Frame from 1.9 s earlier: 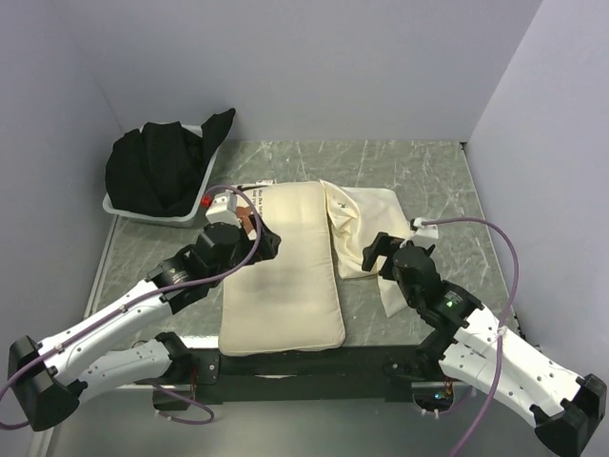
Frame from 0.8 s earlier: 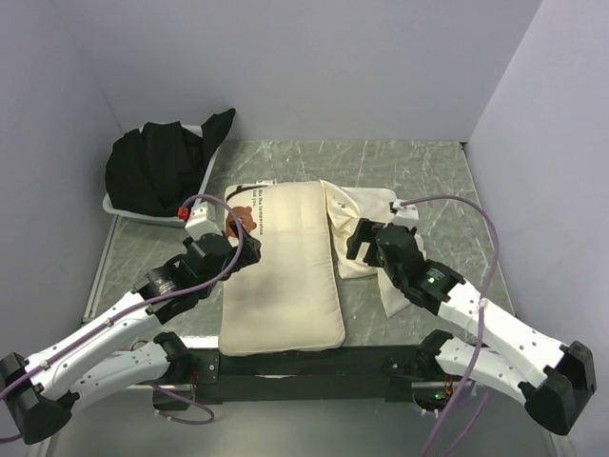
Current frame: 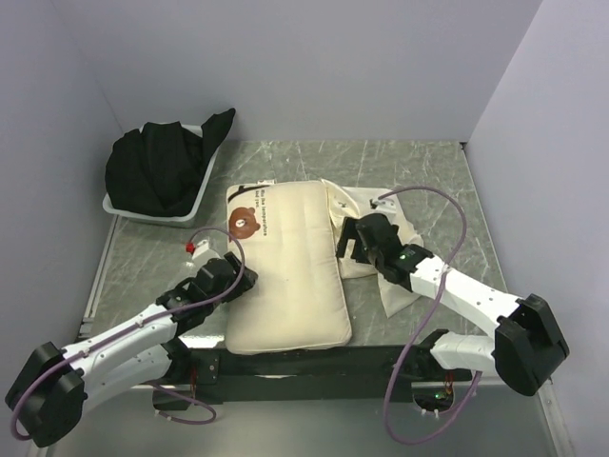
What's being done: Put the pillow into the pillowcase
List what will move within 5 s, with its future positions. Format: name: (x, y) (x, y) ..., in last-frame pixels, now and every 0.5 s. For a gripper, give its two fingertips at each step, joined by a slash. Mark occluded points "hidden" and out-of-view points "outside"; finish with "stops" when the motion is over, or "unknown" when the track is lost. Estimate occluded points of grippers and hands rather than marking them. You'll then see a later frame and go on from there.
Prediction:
cream pillow with bear print: (285, 268) (315, 260) (332, 256) (319, 254) (269, 251) (228, 261) (209, 281) (204, 260) (194, 269) (190, 273) (190, 273)
cream pillowcase: (376, 242) (399, 235) (411, 231) (410, 229) stops
robot's left gripper: (239, 283)/(255, 274) (279, 276)/(300, 269) (248, 223)/(272, 209) (276, 203)/(291, 197) (257, 186)/(257, 186) (146, 229)/(146, 229) (134, 252)/(134, 252) (127, 260)/(134, 242) (146, 240)/(167, 214) (213, 218)/(237, 203) (248, 218)/(272, 206)
robot's right gripper: (340, 244)/(370, 249) (353, 222)/(381, 231) (363, 213)/(391, 224) (357, 239)/(384, 250) (344, 240)/(371, 248) (324, 237)/(352, 245) (287, 312)/(313, 314) (290, 258)/(292, 259) (269, 244)/(287, 244) (352, 191)/(376, 197) (368, 208)/(386, 210)

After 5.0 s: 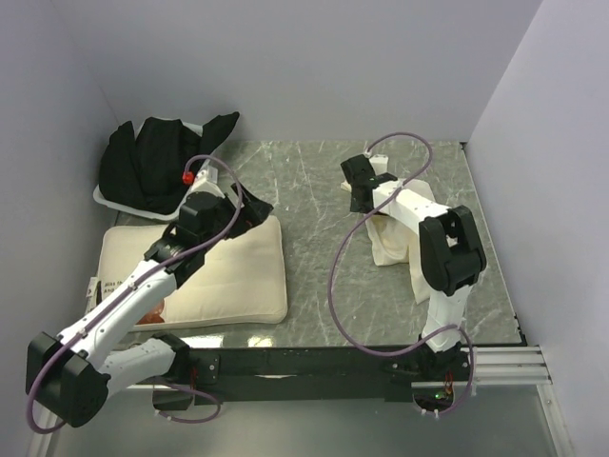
cream pillowcase: (407, 227) (405, 228) (398, 230) (398, 237) (390, 238) (368, 234) (358, 233) (358, 233) (363, 228) (359, 231) (370, 198)
robot's left gripper: (247, 218)/(271, 206) (278, 228)/(301, 220) (319, 229)/(342, 227) (306, 221)/(325, 216) (318, 205)/(318, 205) (286, 152)/(286, 152) (288, 168)/(288, 168) (286, 169)/(286, 169) (285, 161)/(285, 161) (280, 157)/(280, 157) (264, 130)/(264, 130)
robot's right gripper: (366, 208)/(386, 210) (381, 190)/(381, 190) (375, 175)/(375, 175) (381, 188)/(381, 188) (381, 201)/(381, 201) (329, 248)/(351, 248) (288, 253)/(311, 251) (295, 258)/(316, 257) (327, 260)/(327, 260) (306, 289)/(306, 289) (337, 217)/(337, 217)

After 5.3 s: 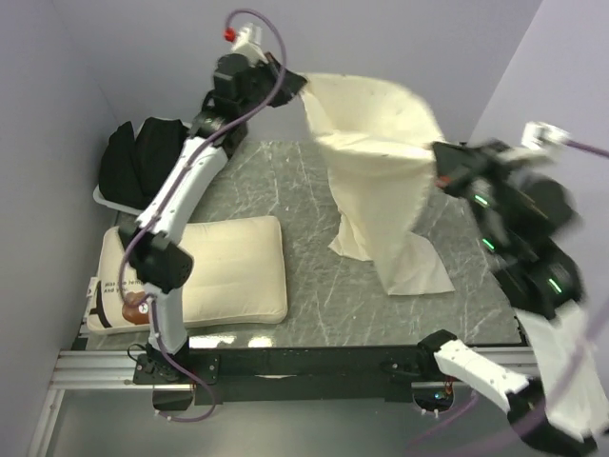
cream pillow with bear print: (190, 273) (190, 273) (190, 273) (190, 273) (190, 273) (190, 273) (183, 276) (173, 279) (172, 279) (183, 280) (203, 279)
cream pillowcase: (379, 176) (349, 197) (362, 203) (355, 215) stops
robot's left gripper: (301, 79)/(301, 79) (251, 134)/(251, 134) (294, 184)/(294, 184) (257, 187)/(260, 185) (225, 183)/(251, 167) (240, 222)/(271, 214) (255, 256)/(276, 256) (242, 263)/(242, 263) (241, 262)/(241, 262) (253, 263)/(253, 263) (274, 265)/(274, 265)
robot's right gripper: (434, 142)/(434, 142) (332, 269)/(332, 269) (381, 245)/(381, 245) (343, 301)/(344, 301) (328, 282)/(340, 283) (311, 264)/(326, 264) (320, 255)/(335, 256) (302, 258)/(317, 256) (296, 261)/(310, 258) (310, 254)/(310, 254) (312, 235)/(312, 235)

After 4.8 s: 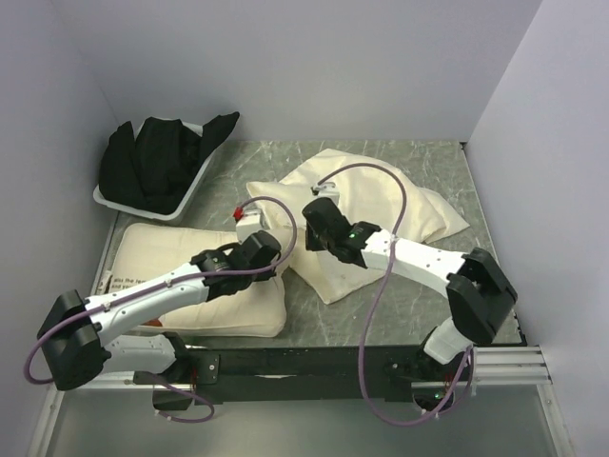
cream pillow with bear print: (197, 281) (212, 277) (228, 272) (241, 263) (247, 256) (252, 254) (252, 254) (253, 254) (257, 251) (275, 250) (287, 248)
cream pillowcase: (354, 214) (356, 214) (359, 214) (364, 214) (366, 214) (366, 214) (365, 214) (365, 214) (366, 213) (379, 215) (387, 216)
robot's left gripper: (268, 264)/(268, 264) (286, 262)/(286, 262) (294, 244)/(294, 244) (297, 233)/(297, 233) (301, 218)/(301, 218) (287, 221)/(310, 216) (196, 253)/(220, 229) (162, 284)/(178, 253) (174, 271)/(178, 263) (215, 259)/(215, 259) (222, 248)/(222, 248)
robot's right gripper: (310, 237)/(310, 237) (317, 236)/(317, 236) (324, 235)/(324, 235) (327, 239)/(327, 239) (328, 246)/(328, 246) (325, 253)/(325, 253) (318, 253)/(318, 253) (308, 249)/(308, 249) (307, 251)/(307, 251) (304, 246)/(304, 246) (330, 252)/(352, 251)

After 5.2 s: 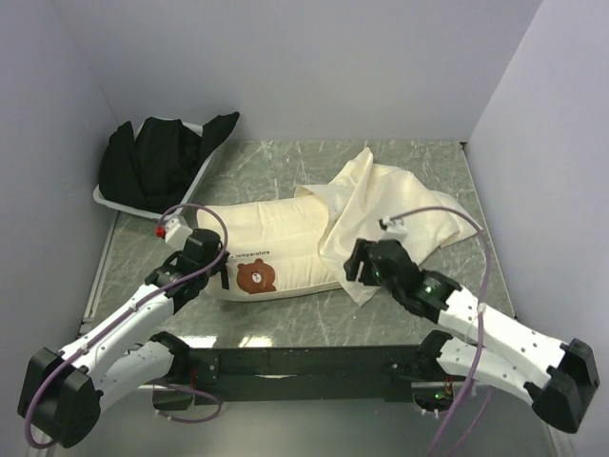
cream pillow with bear print: (288, 248) (288, 247) (298, 253) (314, 263) (314, 263) (314, 264) (314, 265) (316, 241) (324, 239) (323, 233) (318, 222)
cream pillowcase: (388, 217) (391, 217) (401, 236) (414, 266) (413, 268) (414, 268) (413, 267) (389, 238) (395, 235) (392, 227) (380, 210)
robot's left gripper: (223, 250)/(223, 250) (223, 247)/(223, 247) (236, 248)/(236, 248) (244, 259)/(244, 259) (245, 260)/(245, 260) (245, 261)/(245, 261) (245, 261)/(245, 261) (247, 245)/(247, 245) (242, 253)/(259, 237) (238, 267)/(261, 251) (261, 261)/(261, 260)
robot's right gripper: (345, 265)/(367, 267) (351, 297)/(369, 301) (312, 309)/(312, 309) (307, 286)/(329, 282) (332, 203)/(355, 203) (339, 202)/(354, 200) (342, 201)/(342, 201) (267, 193)/(267, 193) (296, 205)/(323, 199) (342, 290)/(367, 291) (331, 253)/(351, 255)

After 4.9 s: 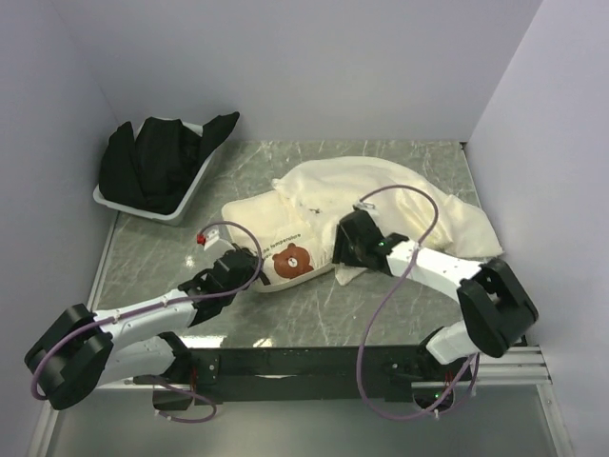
cream pillow with bear print: (319, 223) (311, 217) (311, 217) (315, 216) (339, 220) (346, 224) (322, 245) (311, 256) (308, 258) (309, 251) (311, 247)
cream pillowcase: (383, 212) (363, 195) (363, 195) (366, 199) (393, 212) (396, 221) (380, 237) (362, 232) (357, 231) (359, 227) (360, 226)
robot's left gripper: (261, 260)/(261, 260) (261, 260)/(261, 260) (261, 260)/(261, 260) (266, 258)/(267, 257) (284, 250)/(285, 250) (277, 226)/(303, 214) (232, 219)/(259, 203) (212, 236)/(241, 218) (215, 273)/(238, 252) (236, 292)/(252, 274) (246, 244)/(247, 243)
robot's right gripper: (333, 256)/(352, 259) (341, 255)/(361, 259) (336, 262)/(355, 267) (317, 275)/(317, 275) (317, 273)/(317, 273) (316, 225)/(316, 225) (306, 157)/(306, 157) (259, 197)/(259, 197) (267, 206)/(289, 200) (278, 277)/(294, 268) (251, 237)/(251, 237)

